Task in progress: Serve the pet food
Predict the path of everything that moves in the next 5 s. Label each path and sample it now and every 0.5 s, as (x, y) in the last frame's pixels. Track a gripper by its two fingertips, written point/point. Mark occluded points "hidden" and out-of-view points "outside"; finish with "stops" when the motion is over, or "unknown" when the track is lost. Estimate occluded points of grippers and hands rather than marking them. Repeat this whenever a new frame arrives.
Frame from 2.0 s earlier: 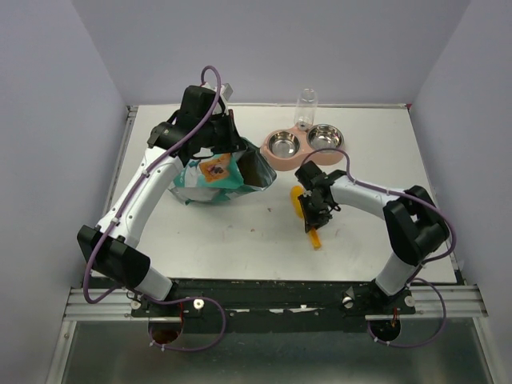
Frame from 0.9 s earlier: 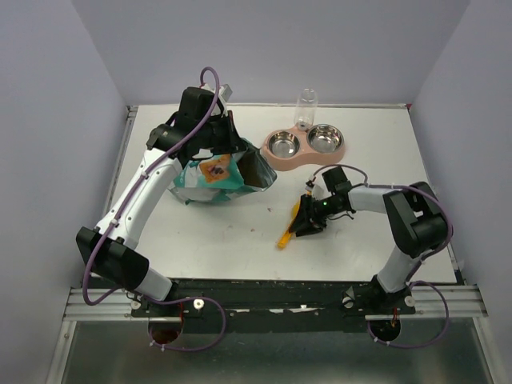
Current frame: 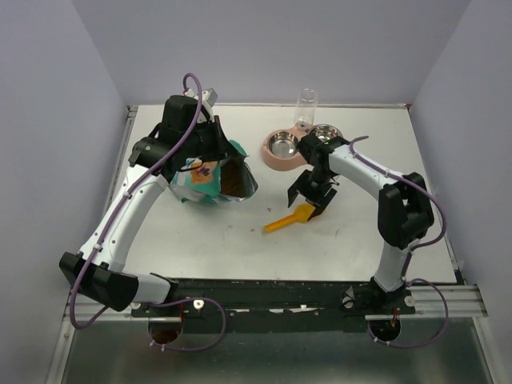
yellow plastic scoop: (297, 216) (298, 215) (296, 215) (273, 203) (269, 200) (275, 204) (276, 204) (268, 212) (267, 210) stops
robot's right gripper: (290, 207)/(308, 220) (282, 217)/(294, 229) (284, 223)/(286, 225) (259, 207)/(261, 208) (264, 218)/(265, 218) (266, 217)/(268, 217) (271, 215)/(273, 215) (271, 209)/(279, 209) (271, 209)/(292, 208) (281, 227)/(301, 216) (274, 228)/(281, 224)

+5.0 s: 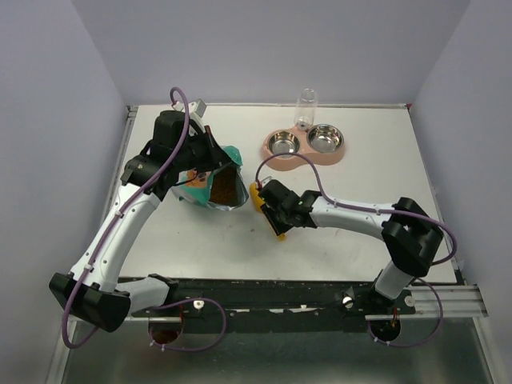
robot's right gripper: (275, 228)/(282, 223) (267, 229)/(273, 225) (269, 228)/(275, 225) (271, 226)/(277, 223) (273, 225)/(279, 222) (276, 226)/(276, 226) (266, 227)/(266, 227) (272, 230)/(272, 231) (273, 220)/(280, 224) (268, 224)/(285, 221) (268, 222)/(280, 218)

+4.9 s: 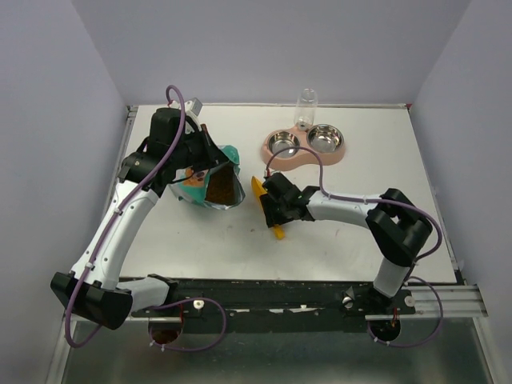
yellow plastic scoop: (266, 204) (270, 190) (274, 177) (274, 173) (264, 185) (256, 192) (247, 186) (241, 183) (238, 180) (251, 182) (277, 179)
robot's left gripper: (226, 157)/(226, 157) (226, 155)/(226, 155) (230, 152)/(230, 152) (235, 151)/(235, 151) (240, 148)/(240, 148) (246, 152)/(246, 152) (246, 153)/(246, 153) (244, 154)/(244, 154) (241, 153)/(241, 153) (236, 148)/(236, 148) (230, 140)/(230, 140)
robot's right gripper: (268, 222)/(282, 218) (281, 225)/(281, 225) (284, 200)/(287, 200) (286, 197)/(289, 198) (274, 209)/(277, 210) (260, 204)/(263, 207) (248, 198)/(252, 201) (244, 198)/(248, 200) (238, 193)/(242, 195) (259, 203)/(263, 204) (289, 199)/(293, 199)

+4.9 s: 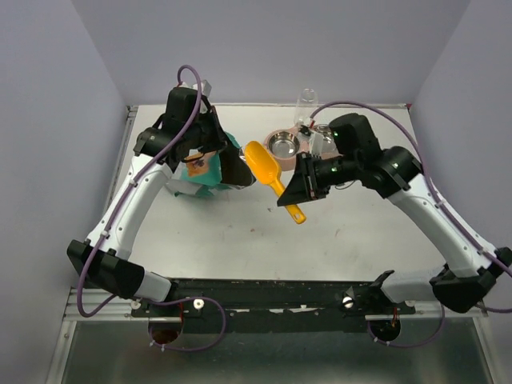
teal pet food bag: (210, 168) (207, 169) (204, 174) (202, 177) (203, 178) (205, 182) (204, 187) (205, 189) (211, 185) (214, 178) (216, 178)
yellow plastic scoop: (270, 175) (296, 191) (274, 195) (270, 195) (270, 194) (270, 194) (269, 193) (267, 201) (268, 214) (276, 212) (265, 204)
robot's left gripper: (231, 141)/(231, 141) (226, 143)/(226, 143) (222, 155)/(222, 155) (220, 159)/(220, 159) (221, 162)/(221, 162) (222, 170)/(222, 170) (221, 177)/(221, 177) (220, 181)/(220, 181) (231, 173)/(231, 173) (237, 154)/(237, 154) (237, 160)/(237, 160)
robot's right gripper: (280, 203)/(283, 202) (296, 216)/(300, 216) (272, 220)/(276, 219) (269, 211)/(279, 208) (268, 217)/(283, 213) (265, 222)/(280, 219) (264, 220)/(275, 219) (266, 223)/(271, 222) (274, 235)/(278, 234) (305, 231)/(310, 232) (271, 215)/(276, 215)

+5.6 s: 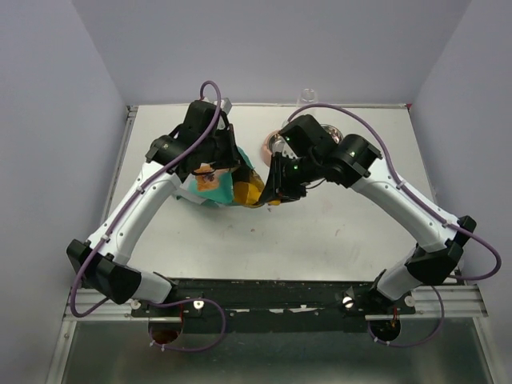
teal pet food bag: (218, 177) (219, 175) (216, 173) (214, 173) (213, 173) (211, 173) (208, 172) stops
yellow plastic scoop: (253, 194) (246, 186) (237, 179) (232, 176) (233, 176) (236, 175) stops
robot's left gripper: (244, 161)/(244, 161) (249, 156)/(249, 156) (244, 156)/(244, 156) (242, 154)/(242, 154) (242, 154)/(242, 154) (239, 154)/(239, 154) (232, 154)/(232, 154) (228, 152)/(228, 152) stops
robot's right gripper: (262, 200)/(268, 201) (252, 191)/(257, 193) (241, 186)/(244, 188) (234, 181)/(237, 183) (237, 181)/(239, 183) (243, 181)/(245, 183) (246, 181)/(248, 183) (250, 180)/(252, 182) (253, 178)/(256, 180) stops

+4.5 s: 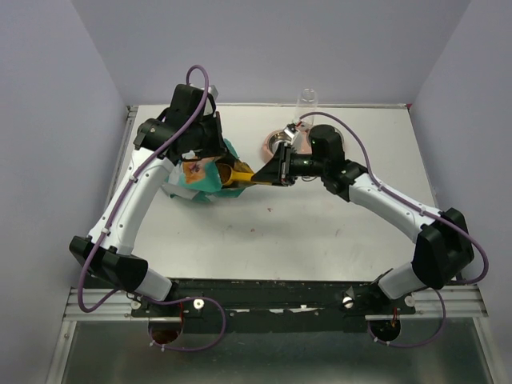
yellow plastic scoop: (237, 175) (238, 176) (238, 177) (243, 179) (245, 176) (245, 174) (245, 171) (247, 169) (252, 165) (262, 158) (276, 146)
robot's right gripper: (254, 178)/(256, 180) (254, 177)/(256, 179) (252, 177)/(254, 179) (267, 176)/(268, 179) (270, 172)/(271, 175) (271, 167)/(272, 171) (273, 163)/(275, 167) (278, 162)/(279, 166) (285, 160)/(286, 163) (300, 158)/(301, 162) (313, 147)/(313, 151)

